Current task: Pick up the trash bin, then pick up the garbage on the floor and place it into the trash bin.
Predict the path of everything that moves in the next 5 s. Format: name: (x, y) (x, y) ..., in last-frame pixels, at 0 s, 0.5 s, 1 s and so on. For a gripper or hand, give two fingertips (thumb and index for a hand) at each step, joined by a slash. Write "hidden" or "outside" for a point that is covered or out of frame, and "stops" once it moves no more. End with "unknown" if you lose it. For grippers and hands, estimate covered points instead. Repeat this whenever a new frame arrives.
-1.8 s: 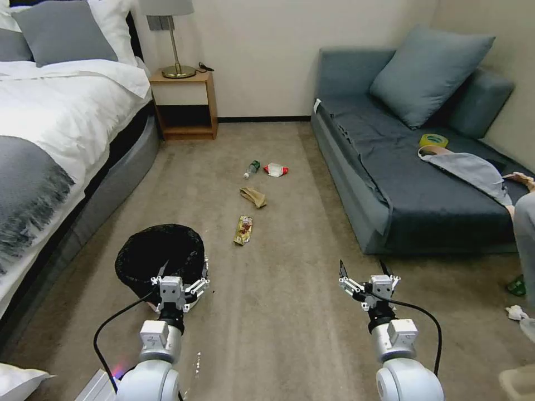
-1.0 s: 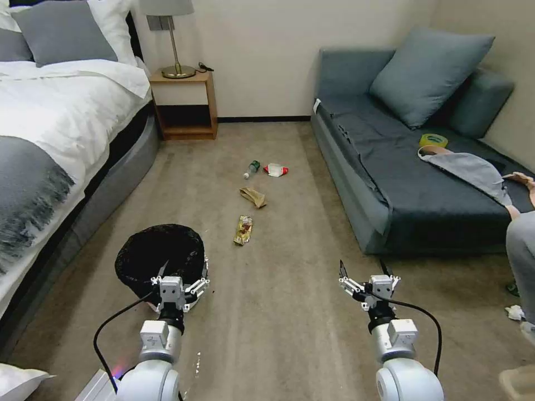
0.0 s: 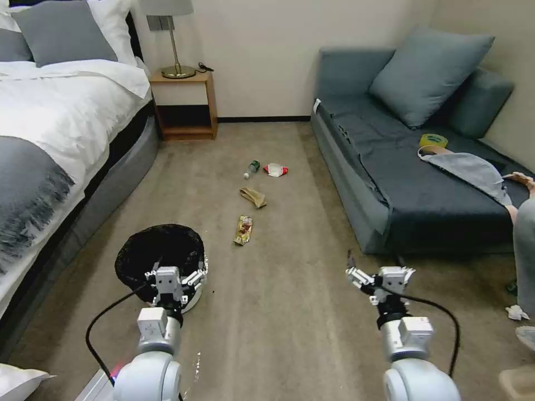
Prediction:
light gray cloth: (471, 172) (471, 172) (473, 156) (483, 145) (510, 142) hidden hidden hidden hidden hidden hidden
human hand: outside outside (515, 135)/(518, 141) (523, 105)/(528, 109) outside outside outside outside outside outside outside
robot's left gripper: (163, 261)/(202, 259) (149, 262)/(189, 258) (118, 262)/(162, 256) (84, 269)/(128, 255) (89, 279)/(129, 263) (93, 275)/(130, 259) (105, 281)/(138, 265) (113, 283)/(144, 267) (120, 280)/(141, 269) (131, 279)/(135, 277) (128, 282)/(129, 281)
robot's right gripper: (392, 253)/(350, 254) (407, 246)/(360, 245) (409, 246)/(362, 245) (407, 246)/(361, 246) (408, 245)/(361, 246) (406, 245)/(360, 246) (406, 245)/(360, 246) (406, 246)/(360, 247) (406, 246)/(360, 247) (410, 246)/(363, 247) (411, 245)/(364, 246)

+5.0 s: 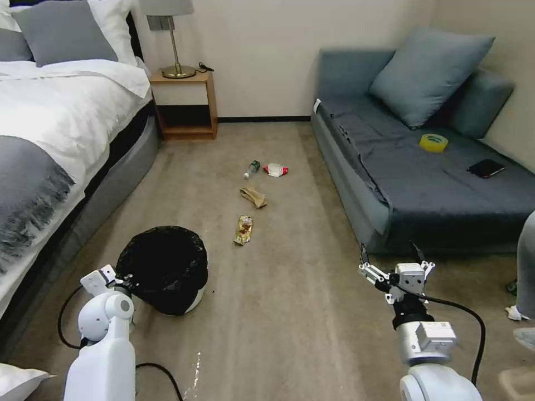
trash bin with black liner: (162, 270) (156, 266) (150, 263) (148, 263) (146, 263) (144, 263) (142, 263) (140, 263) (138, 263) stops
gold snack wrapper: (243, 230) (243, 230) (243, 230) (243, 238) (242, 246) (242, 254) (241, 263) (241, 271) (240, 279) (240, 287) (239, 297)
robot's left gripper: (128, 282)/(129, 281) (116, 271)/(116, 271) (108, 267)/(109, 267) (92, 267)/(93, 267) stops
robot's right gripper: (411, 245)/(364, 246) (414, 239)/(366, 239) (418, 229)/(369, 229) (422, 223)/(373, 223) (416, 222)/(368, 224) stops

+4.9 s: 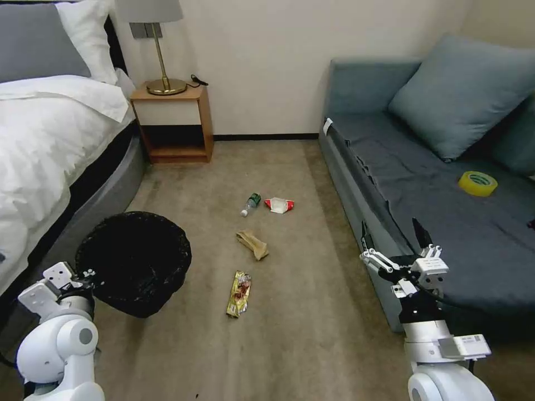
trash bin with black liner: (134, 263) (133, 264) (132, 264) (134, 262) (136, 264) (133, 267) (128, 269) (123, 270) (119, 270) (116, 271) (114, 269)
gold snack wrapper: (239, 294) (237, 310) (235, 326) (234, 342) stops
robot's left gripper: (88, 270)/(89, 269) (87, 270)/(88, 270) (87, 270)/(88, 269) (89, 268)/(90, 267) (92, 269)/(93, 268) (86, 273)/(87, 272) (81, 276)/(82, 275) (77, 277)/(78, 276) (68, 277)/(69, 276) stops
robot's right gripper: (413, 222)/(364, 226) (413, 223)/(364, 226) (411, 222)/(362, 226) (404, 220)/(357, 225) (389, 220)/(347, 223) (324, 220)/(292, 217) (287, 240)/(258, 241) (273, 269)/(245, 276) (259, 277)/(232, 289) (245, 297)/(220, 313) (242, 311)/(217, 328)

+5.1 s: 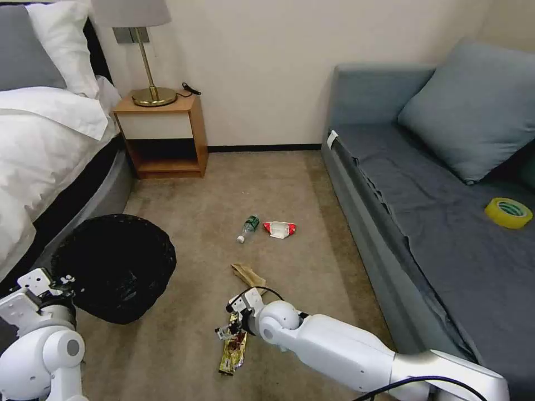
gold snack wrapper: (234, 343) (234, 343) (234, 343) (234, 343) (233, 343) (232, 345) (231, 347) (231, 346) (233, 344) (237, 338) (241, 325)
robot's right gripper: (241, 313)/(217, 331) (244, 320)/(221, 337) (249, 322)/(226, 340) (252, 323)/(229, 341) (249, 326)/(227, 345) (245, 327)/(227, 343) (243, 332)/(229, 345) (239, 334)/(232, 341) (236, 336)/(234, 337) (235, 331)/(234, 331) (236, 317)/(236, 317)

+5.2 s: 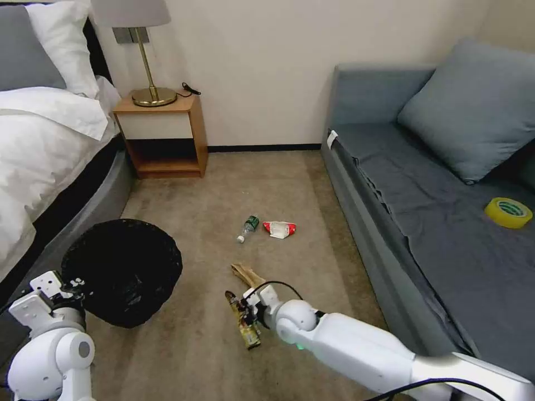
trash bin with black liner: (122, 272) (129, 274) (136, 276) (142, 278) (146, 279) (150, 281) stops
gold snack wrapper: (243, 320) (256, 296) (264, 272) (246, 249) (222, 238) (188, 243) (163, 259) (154, 273) (151, 284) (152, 289) (149, 289)
robot's left gripper: (73, 278)/(75, 278) (80, 281)/(81, 280) (89, 279)/(90, 279) (95, 279)/(96, 279) (97, 281)/(98, 280) (101, 282)/(102, 281) (106, 281)/(107, 281) (108, 280)/(109, 279) (109, 279)/(110, 279) (111, 280)/(112, 280) (105, 280)/(106, 280)
robot's right gripper: (243, 309)/(243, 309) (264, 288)/(264, 288) (266, 262)/(266, 262) (254, 244)/(254, 244) (227, 229)/(227, 229) (183, 232)/(183, 232) (156, 250)/(156, 250) (158, 267)/(158, 267) (161, 269)/(157, 272) (176, 242)/(155, 261) (255, 170)/(223, 188)

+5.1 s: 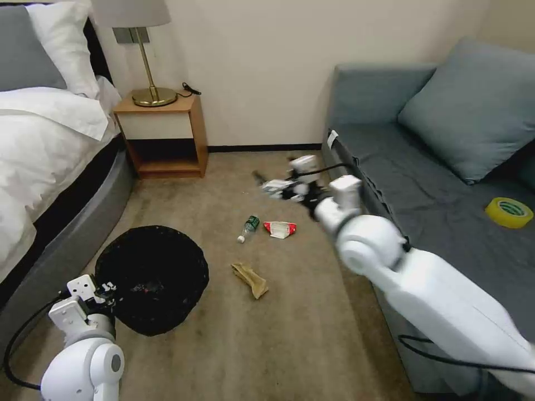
trash bin with black liner: (152, 280) (153, 279) (153, 278) (152, 277) (151, 277) (150, 277) (147, 275) (143, 274) (141, 274) (138, 275) (134, 277)
gold snack wrapper: (148, 288) (150, 288) (150, 286) (149, 286) (149, 286) (147, 285) (145, 283) (142, 284) (141, 284) (139, 285) (135, 287)
robot's left gripper: (104, 280)/(105, 280) (106, 280)/(108, 279) (105, 279)/(106, 278) (105, 279)/(106, 278) (104, 279)/(105, 278) (102, 278)/(103, 277) (99, 277)/(100, 277) (95, 278)/(96, 277) (94, 278)/(95, 278) (90, 280)/(90, 280) (85, 282)/(86, 282)
robot's right gripper: (274, 165)/(241, 181) (379, 144)/(333, 154) (378, 205)/(333, 207) (370, 212)/(326, 215) (364, 212)/(321, 215) (361, 213)/(319, 217) (361, 213)/(318, 218) (357, 213)/(315, 219) (350, 213)/(309, 220) (315, 209)/(280, 219) (284, 226)/(253, 237)

